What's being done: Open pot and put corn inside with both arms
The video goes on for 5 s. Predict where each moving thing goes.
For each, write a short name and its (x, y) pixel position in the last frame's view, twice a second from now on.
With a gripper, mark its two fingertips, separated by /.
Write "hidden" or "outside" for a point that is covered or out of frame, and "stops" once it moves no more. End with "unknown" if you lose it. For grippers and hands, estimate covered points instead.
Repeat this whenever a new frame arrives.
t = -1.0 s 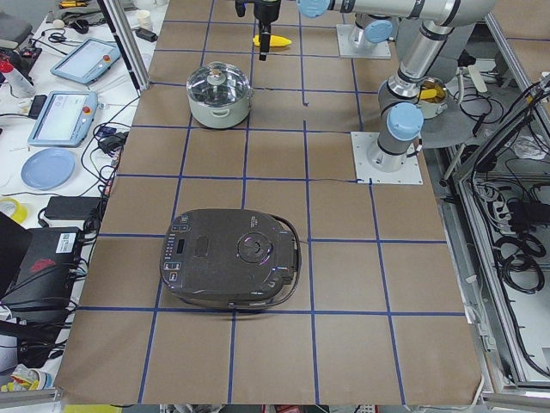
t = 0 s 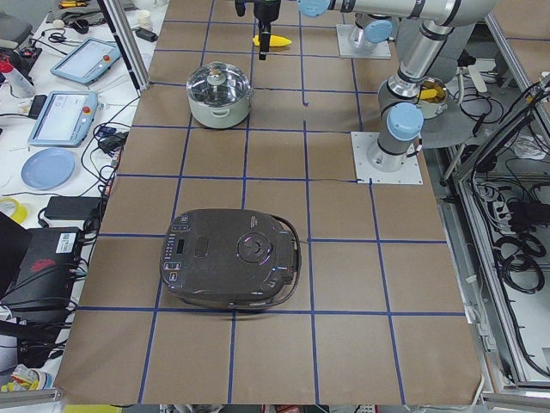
glass pot lid: (218, 83) (218, 83) (218, 83) (218, 83) (218, 83) (218, 83) (217, 82) (214, 79) (211, 84) (208, 111) (216, 135)
yellow corn cob: (272, 40) (272, 40) (272, 40) (272, 40) (272, 40) (272, 40) (272, 40) (272, 40) (271, 40) (265, 37) (251, 34)
right gripper: (262, 60)/(263, 53) (262, 61)/(263, 54) (263, 62)/(264, 56) (248, 67)/(248, 60) (229, 72)/(229, 64) (218, 78)/(218, 70) (215, 80)/(215, 73) (212, 77)/(213, 71) (209, 80)/(209, 75) (204, 108)/(204, 102) (211, 133)/(212, 127)
left gripper: outside outside outside outside outside outside (264, 35)/(264, 29) (265, 41)/(265, 35) (264, 45)/(264, 39) (259, 41)/(259, 35) (244, 38)/(245, 32)

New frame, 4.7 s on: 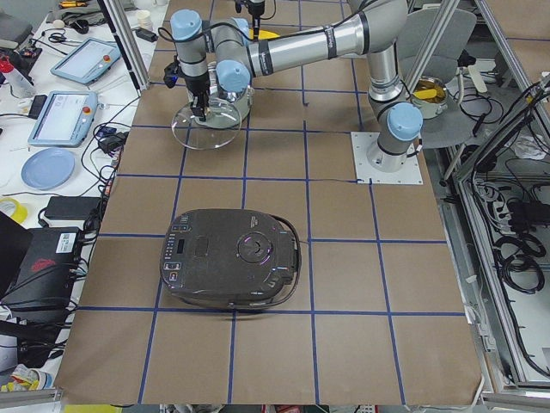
glass pot lid: (206, 123) (223, 145) (236, 161) (238, 167) (241, 172) stops
yellow corn cob: (263, 35) (242, 32) (227, 38) (222, 61) (217, 84) (216, 96) stops
right gripper: (201, 120)/(202, 114) (219, 143)/(220, 137) (232, 159)/(233, 153) (233, 165)/(235, 157) (235, 171)/(238, 162) (236, 151)/(239, 143) (244, 118)/(246, 110) (253, 82)/(255, 75) (260, 54)/(261, 47) (257, 52)/(257, 45) (254, 51)/(255, 44)
left gripper: (256, 40)/(256, 34) (235, 36)/(235, 30) (219, 41)/(220, 35) (214, 62)/(214, 56) (208, 83)/(209, 77) (206, 88)/(207, 80) outside outside outside outside outside

